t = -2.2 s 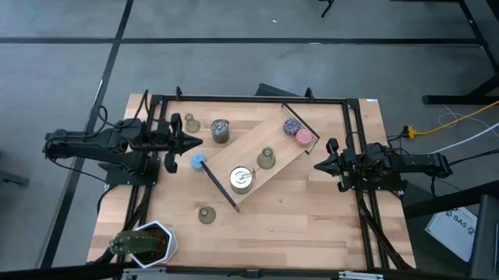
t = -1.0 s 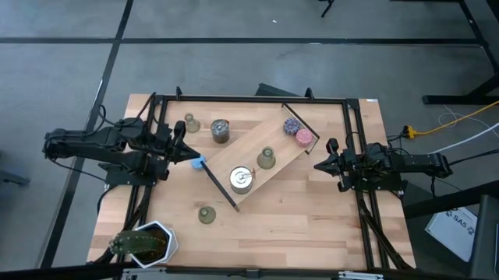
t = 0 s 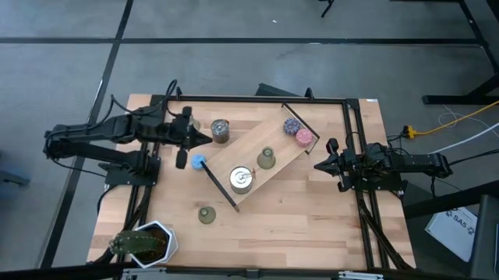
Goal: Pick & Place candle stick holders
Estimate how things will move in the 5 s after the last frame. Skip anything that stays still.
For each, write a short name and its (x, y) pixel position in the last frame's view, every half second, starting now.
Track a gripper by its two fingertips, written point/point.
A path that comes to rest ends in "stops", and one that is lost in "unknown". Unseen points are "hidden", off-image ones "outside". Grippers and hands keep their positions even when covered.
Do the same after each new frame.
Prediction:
robot's left gripper: (213, 139)/(213, 139) (220, 131)/(220, 131) (227, 119)/(227, 119) (229, 119)/(230, 121) (225, 109)/(228, 116) (223, 110)/(227, 122) (221, 114)/(225, 129) (222, 114)/(227, 132) (221, 116)/(226, 135) (221, 116)/(227, 134) (221, 114)/(228, 131)

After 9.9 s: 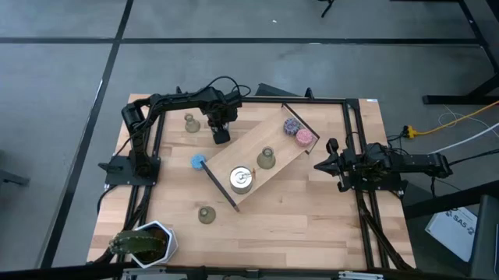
dark glass jar with metal lid: (221, 131) (214, 128) (208, 126) (210, 127) (214, 135) (216, 146) (219, 155) (220, 160) (221, 163) stops
robot's left gripper: (218, 123)/(222, 138) (212, 120)/(216, 135) (204, 119)/(209, 135) (206, 117)/(209, 133) (212, 124)/(210, 141) (218, 134)/(208, 151) (221, 142)/(211, 160) (221, 145)/(214, 163) (221, 150)/(213, 168) (222, 152)/(215, 171) (224, 153)/(217, 172)

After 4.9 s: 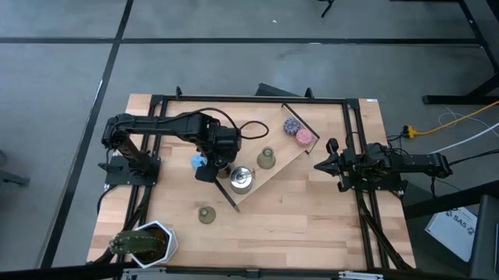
robot's left gripper: (224, 153)/(217, 172) (224, 152)/(218, 173) (224, 151)/(217, 172) (227, 147)/(220, 169) (240, 148)/(233, 168) (243, 156)/(237, 169) (246, 167)/(243, 174) (240, 174)/(240, 175) (236, 176)/(236, 177) (234, 176)/(233, 176) (231, 176)/(231, 176)

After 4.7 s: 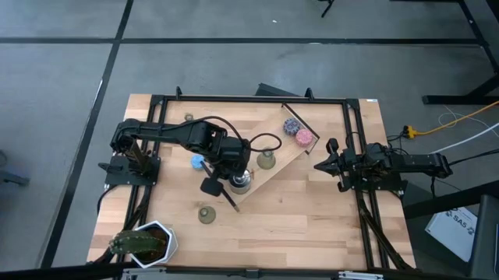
robot's left gripper: (232, 176)/(232, 176) (231, 176)/(231, 176) (230, 176)/(230, 176) (223, 163)/(223, 163) (212, 152)/(212, 152) (203, 146)/(203, 146) (200, 147)/(200, 147) (194, 147)/(194, 147) (195, 146)/(195, 147) (195, 145)/(195, 146) (194, 136)/(194, 137)

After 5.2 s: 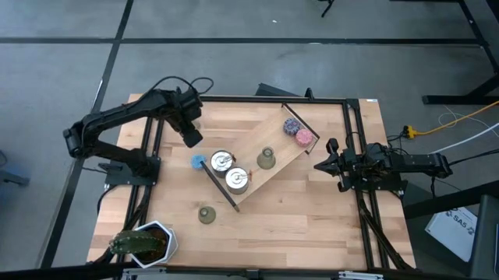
robot's left gripper: (192, 132)/(192, 132) (190, 122)/(191, 123) (189, 119)/(190, 120) (190, 122)/(191, 124) (190, 142)/(192, 146) (190, 148)/(190, 156) (194, 148)/(190, 159) (195, 146)/(195, 158) (192, 147)/(199, 155) (187, 148)/(201, 148) (188, 156)/(203, 152)

